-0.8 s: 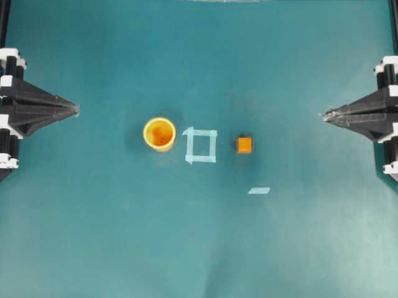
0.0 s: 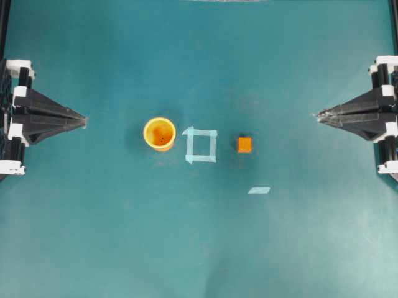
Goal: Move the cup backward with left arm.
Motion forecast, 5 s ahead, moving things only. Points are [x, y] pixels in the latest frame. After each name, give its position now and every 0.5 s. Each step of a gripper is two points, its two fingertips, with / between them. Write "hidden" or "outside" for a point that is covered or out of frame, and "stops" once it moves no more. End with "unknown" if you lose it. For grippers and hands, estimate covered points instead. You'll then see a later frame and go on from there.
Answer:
orange plastic cup: [159, 134] [159, 134] [159, 134] [159, 134] [162, 135] [169, 135] [170, 126] [170, 116] [170, 93] [170, 62] [165, 33]
robot's left gripper: [86, 121]/[85, 128] [95, 105]/[91, 145] [121, 111]/[121, 151] [138, 120]/[139, 156] [158, 122]/[159, 158] [179, 122]/[180, 157] [179, 124]/[180, 156] [180, 113]/[183, 144] [177, 81]/[184, 111] [177, 51]/[187, 80] [168, 19]/[183, 45]
robot's right gripper: [326, 126]/[325, 110] [328, 125]/[327, 109] [334, 122]/[332, 105] stops

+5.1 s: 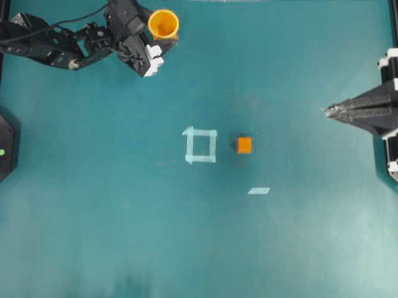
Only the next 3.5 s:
orange plastic cup: [164, 25] [162, 19] [161, 13] [160, 9] stops
robot's left gripper: [167, 12]/[182, 38] outside/[180, 22] stops

